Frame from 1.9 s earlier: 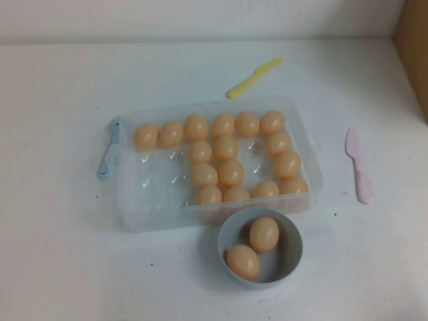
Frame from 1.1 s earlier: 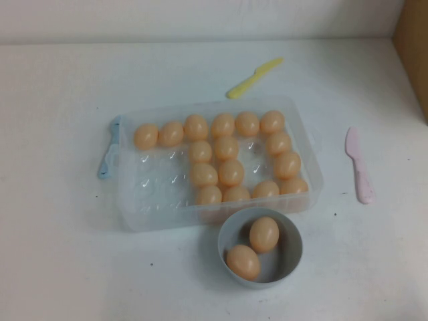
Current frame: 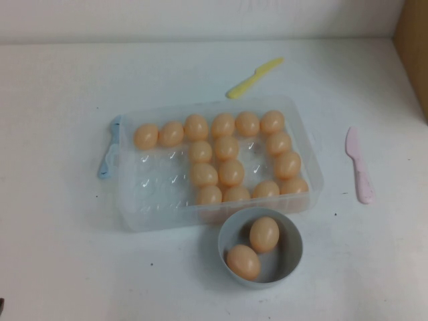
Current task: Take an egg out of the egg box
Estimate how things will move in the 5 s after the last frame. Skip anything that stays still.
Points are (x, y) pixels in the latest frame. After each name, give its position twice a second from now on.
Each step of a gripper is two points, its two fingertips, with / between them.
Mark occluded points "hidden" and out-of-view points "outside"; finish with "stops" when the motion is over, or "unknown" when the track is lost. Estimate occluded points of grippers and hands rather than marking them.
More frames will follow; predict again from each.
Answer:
light brown egg: (231, 173) (231, 173) (231, 173) (231, 173) (231, 173) (231, 173) (231, 173) (231, 174) (229, 144) (260, 141) (290, 216)
robot's right gripper: outside outside outside (396, 183)/(396, 183) (300, 140)/(300, 140) (235, 158)/(260, 141) (220, 173)/(246, 159) (221, 180)/(243, 168) (218, 165)/(238, 154) (237, 120)/(260, 106) (286, 245)/(310, 232)

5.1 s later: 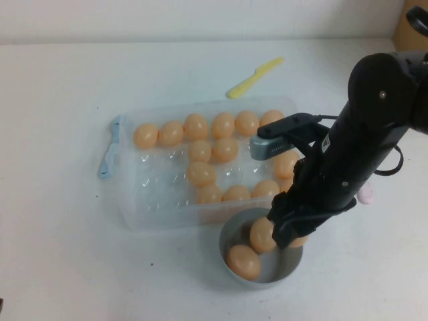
light brown egg: (294, 233) (289, 241) (283, 251) (277, 260) stops
robot's right gripper: (282, 240)/(305, 227) (276, 247)/(298, 234) (273, 249)/(300, 232) (281, 183)/(281, 182) (408, 180)/(408, 180) outside outside outside outside outside outside

